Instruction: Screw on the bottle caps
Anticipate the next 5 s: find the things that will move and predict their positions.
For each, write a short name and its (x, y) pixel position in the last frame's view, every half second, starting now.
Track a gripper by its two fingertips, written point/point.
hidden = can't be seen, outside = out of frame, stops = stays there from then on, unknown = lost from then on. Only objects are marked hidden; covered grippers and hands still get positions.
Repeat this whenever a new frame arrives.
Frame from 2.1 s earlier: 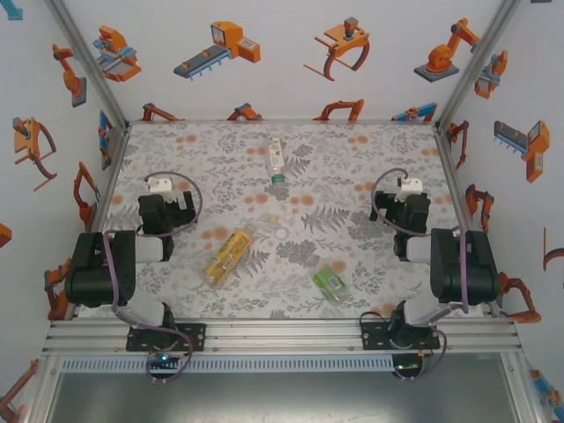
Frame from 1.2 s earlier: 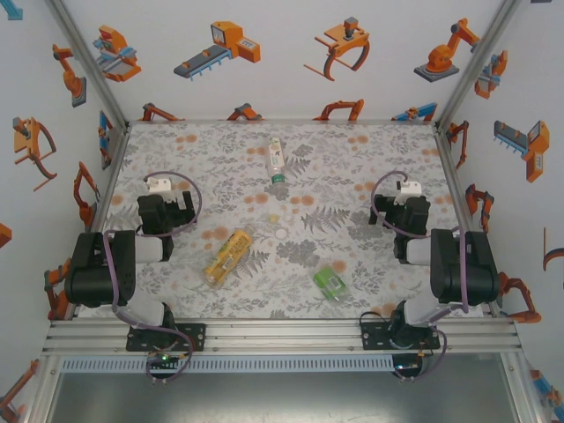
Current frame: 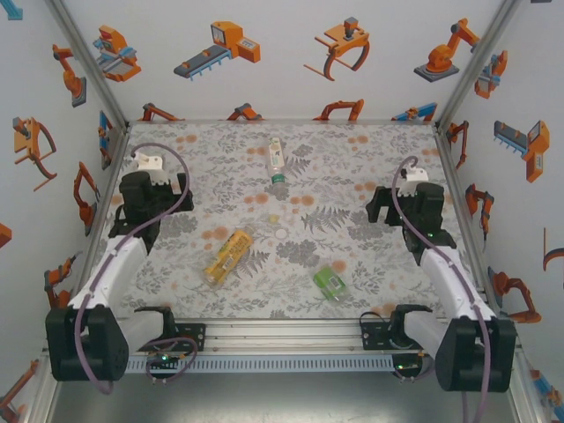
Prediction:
clear bottle with green label: (329, 282) (329, 282) (329, 282) (328, 282) (327, 283) (326, 284) (326, 283) (327, 272) (325, 246) (318, 228) (308, 218)
robot's left gripper: (159, 182)/(190, 181) (159, 202)/(190, 201) (170, 207)/(199, 204) (167, 205)/(196, 202) (167, 207)/(196, 203) (168, 208)/(197, 204) (169, 210)/(198, 206) (181, 208)/(208, 204) (231, 184)/(251, 194) (268, 181)/(276, 211) (289, 182)/(289, 220)
robot's right gripper: (372, 193)/(398, 193) (340, 222)/(359, 221) (320, 243)/(340, 239) (299, 259)/(320, 249) (299, 270)/(319, 260) (300, 273)/(316, 264) (302, 273)/(317, 264) (302, 258)/(318, 249) (295, 220)/(312, 211) (296, 199)/(312, 189) (293, 188)/(304, 175)

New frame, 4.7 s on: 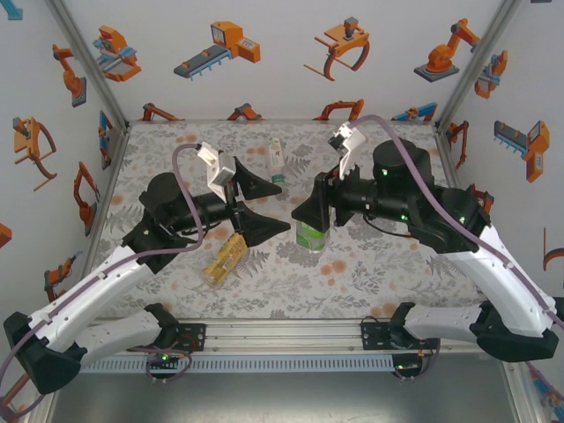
clear bottle with green label: (314, 224) (304, 214) (301, 210) (298, 205) (295, 201) (269, 197) (243, 193) (218, 189) (216, 200) stops
robot's left gripper: (278, 181)/(283, 215) (298, 185)/(294, 225) (312, 190)/(305, 224) (314, 198)/(308, 220) (309, 201)/(305, 221) (270, 186)/(275, 202) (226, 186)/(237, 194) (222, 187)/(232, 194) (219, 204)/(230, 211) (214, 200)/(226, 207) (214, 200)/(226, 207)
robot's right gripper: (293, 193)/(307, 182) (290, 188)/(300, 174) (285, 185)/(294, 170) (288, 184)/(297, 168) (287, 185)/(297, 169) (297, 177)/(317, 163) (299, 180)/(320, 179) (292, 197)/(310, 197) (283, 203)/(298, 203) (281, 205)/(294, 205) (279, 198)/(290, 197)

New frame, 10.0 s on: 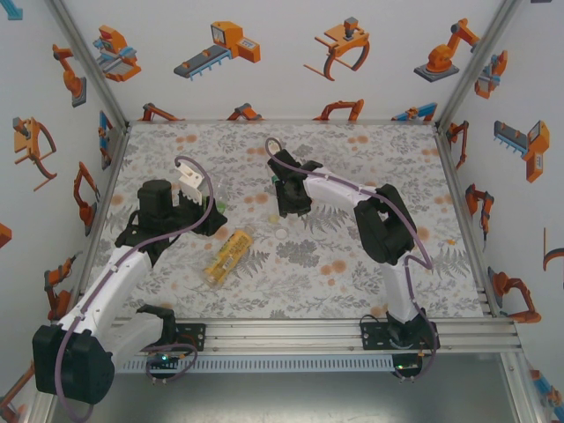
translucent bottle cap: (292, 217) (292, 218) (294, 220) (297, 219) (299, 219) (300, 219) (301, 220) (304, 222) (308, 225) stops
robot's right gripper: (283, 203)/(296, 202) (284, 203)/(296, 201) (286, 207)/(298, 206) (288, 204)/(299, 204) (291, 205)/(305, 204) (291, 204)/(306, 203) (292, 203)/(307, 202) (297, 208)/(309, 207) (303, 208)/(312, 209) (307, 215)/(321, 215) (305, 214)/(318, 214)

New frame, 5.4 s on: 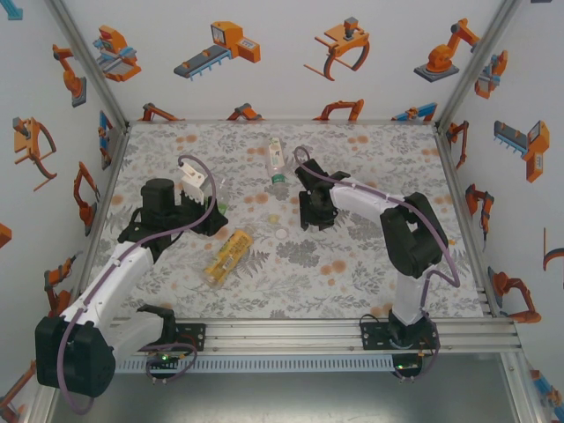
translucent bottle cap: (312, 229) (312, 229) (312, 229) (312, 229) (312, 230) (313, 230) (311, 234) (310, 238) (306, 242) (300, 246) (300, 247)
robot's right gripper: (304, 216)/(317, 216) (304, 213)/(316, 213) (303, 214)/(316, 214) (304, 211)/(316, 211) (303, 211)/(317, 210) (304, 214)/(318, 214) (307, 216)/(314, 216) (299, 224)/(304, 228) (302, 220)/(314, 223) (291, 233)/(303, 231) (291, 234)/(302, 233)

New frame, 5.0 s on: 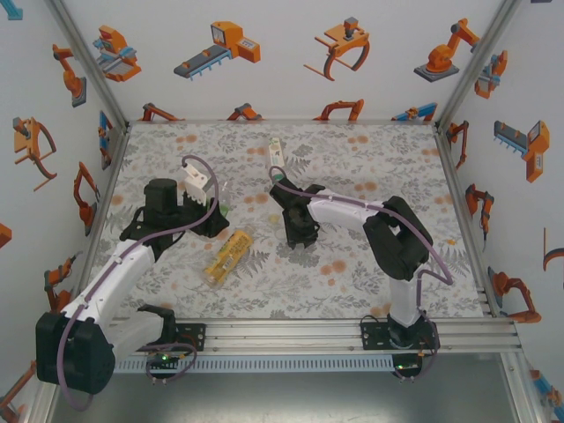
clear bottle with green label: (220, 205) (234, 217) (250, 234) (268, 253) (271, 254) (272, 257) (271, 258) (271, 259) (271, 259) (273, 252) (275, 247)
robot's left gripper: (219, 203)/(230, 210) (233, 211)/(243, 221) (258, 224)/(263, 240) (272, 247)/(273, 266) (276, 247)/(277, 266) (278, 250)/(278, 269) (278, 250)/(278, 269) (280, 250)/(280, 270) (280, 250)/(280, 270) (281, 239)/(284, 258) (286, 237)/(289, 256)
robot's right gripper: (291, 234)/(302, 233) (292, 225)/(302, 223) (293, 219)/(300, 213) (301, 242)/(302, 229) (297, 244)/(296, 230) (295, 248)/(294, 234) (294, 247)/(293, 233) (294, 249)/(293, 234) (293, 245)/(292, 232) (295, 216)/(301, 218) (302, 215)/(309, 225)

